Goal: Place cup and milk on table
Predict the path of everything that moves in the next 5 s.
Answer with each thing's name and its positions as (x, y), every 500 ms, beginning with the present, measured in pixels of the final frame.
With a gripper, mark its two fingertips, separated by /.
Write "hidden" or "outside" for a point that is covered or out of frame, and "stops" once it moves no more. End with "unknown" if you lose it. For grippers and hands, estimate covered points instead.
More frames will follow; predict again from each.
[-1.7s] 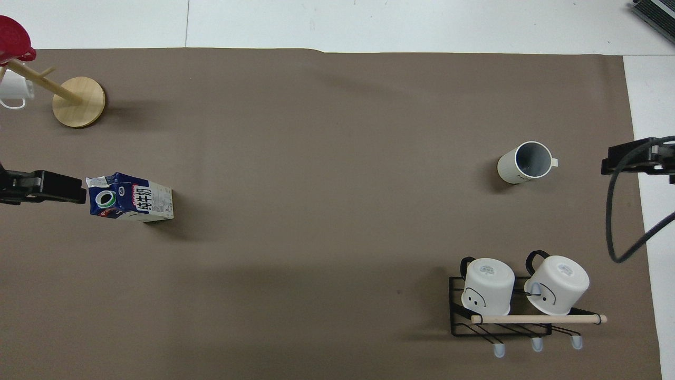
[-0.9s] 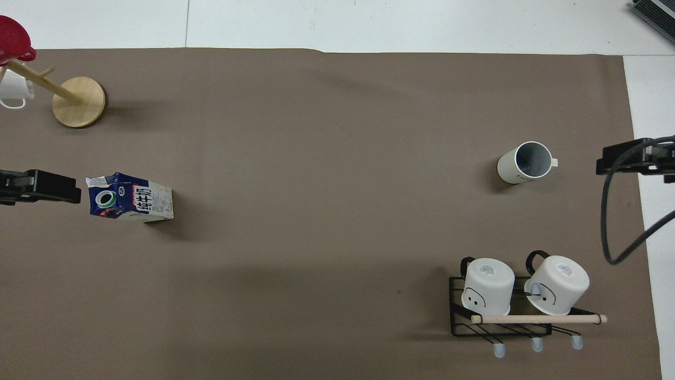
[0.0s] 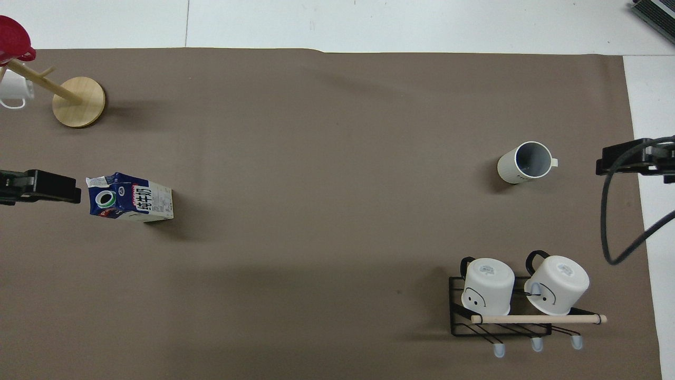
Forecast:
white cup with grey interior: (526, 163) (526, 163) (526, 163) (526, 163) (526, 163) (526, 163) (526, 163) (526, 163) (526, 163) (527, 161) (498, 156)
robot's right gripper: (671, 171)/(606, 164) outside/(611, 163) outside/(611, 162) (648, 151)/(589, 144) (599, 140)/(550, 134) (566, 145)/(523, 140) (545, 154)/(506, 149) (541, 159)/(503, 154) (537, 161)/(503, 156) (518, 159)/(514, 159) (506, 142)/(505, 142)

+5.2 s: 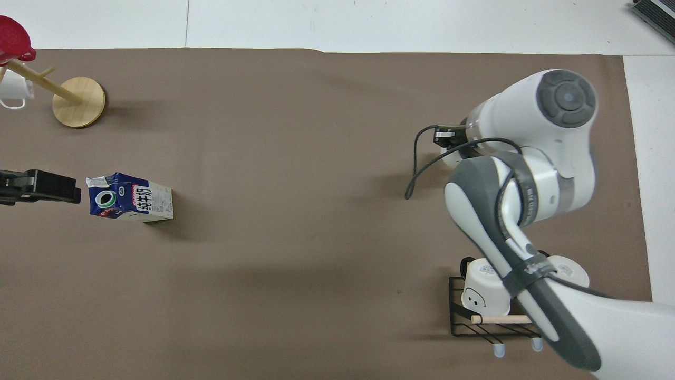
white cup with grey interior: (466, 153) hidden hidden hidden hidden hidden hidden (367, 197) stops
robot's left gripper: (73, 195)/(11, 198) (73, 195)/(11, 198) (73, 195)/(11, 198) (73, 195)/(11, 198) (79, 195)/(17, 197) (125, 190)/(69, 189) (140, 188)/(88, 187) (140, 189)/(90, 185) (121, 187)/(72, 186) (130, 187)/(84, 187) (125, 189)/(103, 188)
robot's right gripper: (461, 141)/(459, 141) (387, 165)/(385, 164) (329, 185)/(327, 185) (330, 193)/(329, 192) (348, 190)/(347, 189) (354, 192)/(345, 190) (377, 179)/(337, 168) (475, 151)/(428, 133) (588, 159)/(533, 139) (630, 185)/(569, 170) (640, 183)/(577, 167)

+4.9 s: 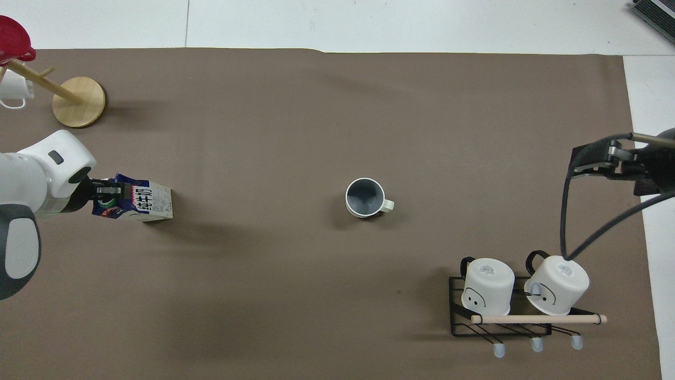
blue and white milk carton: (132, 197) (134, 194) (202, 186) (271, 196) (281, 196) stops
robot's left gripper: (125, 189)/(102, 188) (125, 186)/(103, 186) (197, 174)/(175, 176) (272, 185)/(249, 187) (287, 183)/(264, 185) (284, 183)/(262, 184) (292, 184)/(258, 185) (275, 179)/(227, 179) (183, 189)/(127, 186) (120, 195)/(59, 194) (96, 189)/(31, 190)

